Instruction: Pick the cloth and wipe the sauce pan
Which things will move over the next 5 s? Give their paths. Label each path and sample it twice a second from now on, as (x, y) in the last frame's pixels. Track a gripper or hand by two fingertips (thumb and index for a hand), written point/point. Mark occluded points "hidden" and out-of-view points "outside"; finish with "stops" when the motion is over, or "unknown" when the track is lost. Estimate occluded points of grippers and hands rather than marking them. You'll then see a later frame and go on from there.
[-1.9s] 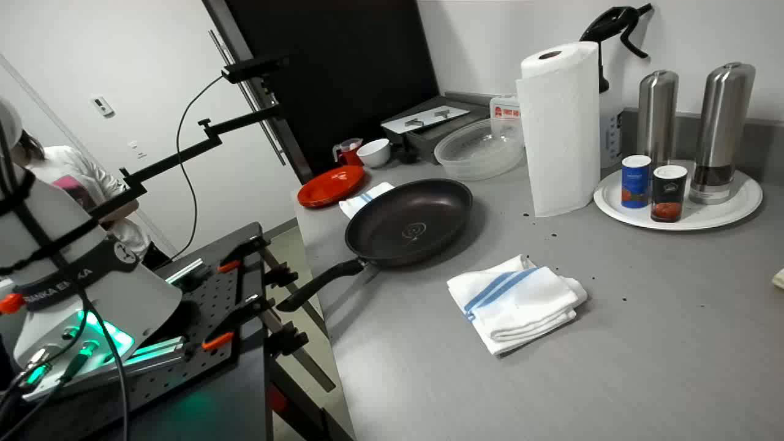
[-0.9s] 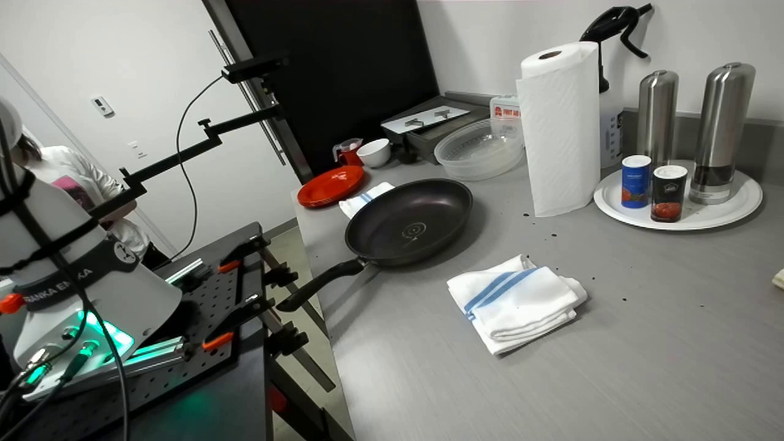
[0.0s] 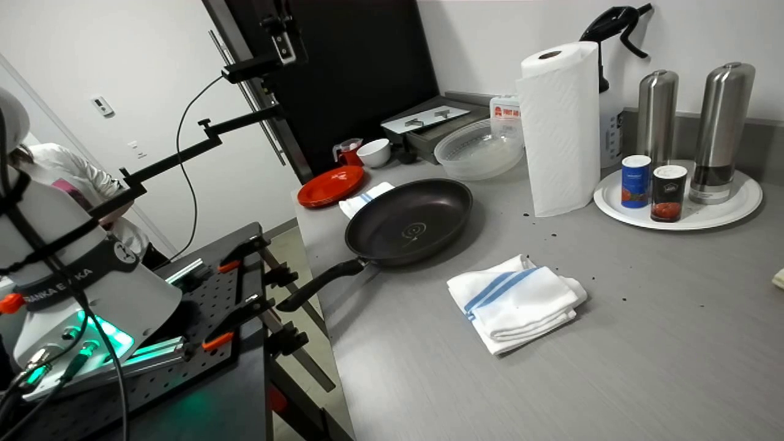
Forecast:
gripper: (294, 62)/(306, 63) (326, 111)/(346, 102) (372, 137)/(391, 121) (400, 168)/(419, 147) (410, 207)/(432, 182) (421, 243)/(441, 217) (435, 260)/(455, 234) (443, 263)/(464, 238) (443, 261)/(464, 237) (441, 264)/(462, 239) (438, 277)/(460, 249)

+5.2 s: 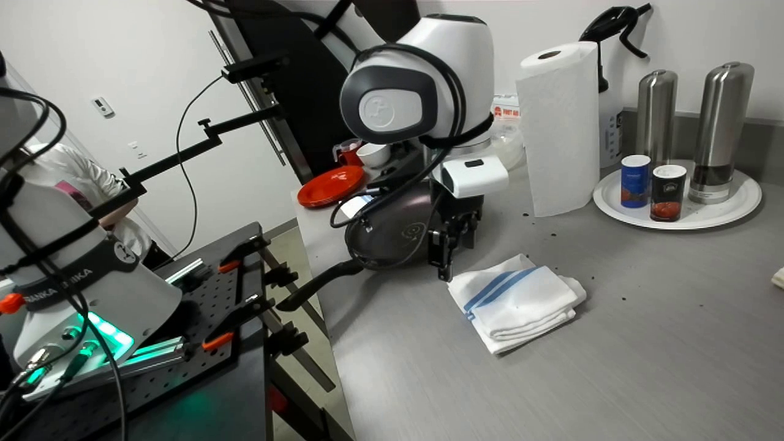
white cloth with blue stripes: (516, 303) (516, 303) (522, 303) (528, 304) (529, 303) (531, 302) (532, 301) (532, 301) (533, 301) (533, 299) (530, 295)
gripper: (448, 280)/(469, 250) (470, 293)/(488, 261) (490, 311)/(508, 277) (501, 313)/(512, 291) (505, 308)/(509, 301) (501, 314)/(513, 291) (506, 308)/(511, 298) (505, 310)/(515, 288) (502, 310)/(518, 279) (509, 301)/(514, 290) (507, 298)/(510, 293)

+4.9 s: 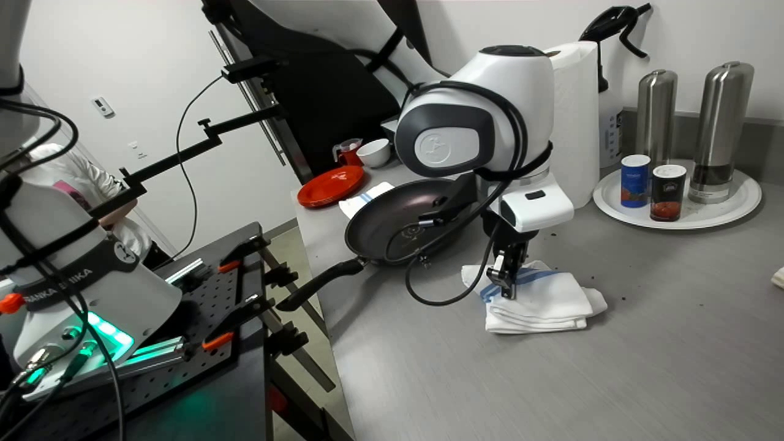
white cloth with blue stripes: (532, 298) (520, 276) (508, 255) (493, 224) (467, 210) (446, 210) (432, 213) (422, 216) (429, 217) (434, 223) (427, 228)
person's hand: outside outside outside outside (38, 170)/(48, 167) (42, 169)/(54, 165) (49, 168)/(63, 162) (57, 169)/(73, 161) (68, 179)/(85, 171) (76, 182)/(92, 173) (89, 183)/(98, 174)
gripper: (509, 298)/(511, 292) (496, 295)/(499, 290) (487, 261)/(489, 256) (476, 226)/(477, 221) (452, 207)/(453, 203) (414, 218)/(415, 214) (399, 220)/(399, 217) (412, 222)/(413, 219) (421, 227)/(422, 225) (427, 240)/(428, 237) (425, 245)/(426, 242)

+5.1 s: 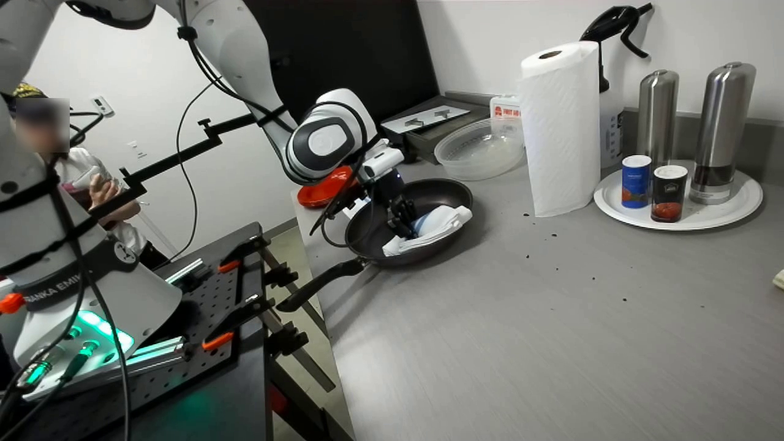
white cloth with blue stripes: (425, 229) (406, 232) (387, 232) (378, 230) (382, 220) (400, 194) (455, 202) (500, 255) (520, 279) (535, 298) (530, 296)
person's hand: (92, 184)/(99, 174) (105, 184)/(112, 173) (116, 183)/(124, 170) (110, 175)/(113, 162) (64, 156)/(65, 143) (21, 152)/(27, 142) outside outside outside outside outside
gripper: (420, 247)/(421, 244) (398, 243)/(399, 240) (376, 238)/(377, 236) (366, 236)/(367, 233) (367, 221)/(368, 218) (381, 191)/(382, 188) (438, 197)/(439, 193) (479, 262)/(483, 257) (500, 302)/(505, 297) (514, 291)/(520, 287) (489, 285)/(511, 271)

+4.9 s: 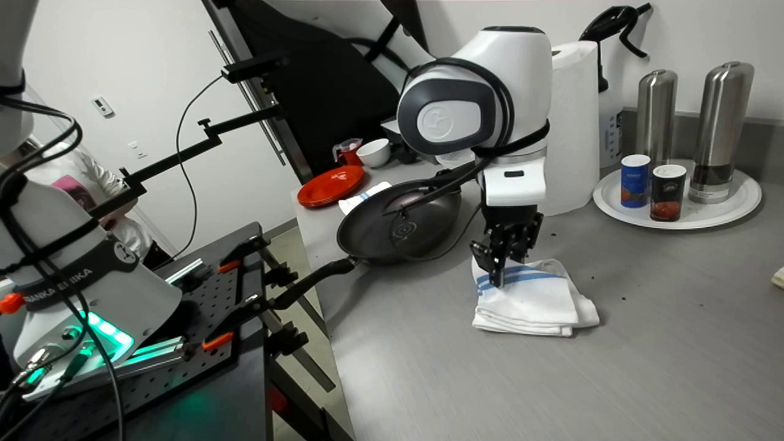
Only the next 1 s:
gripper: (498, 287)/(515, 276) (457, 272)/(486, 251) (408, 256)/(427, 237)

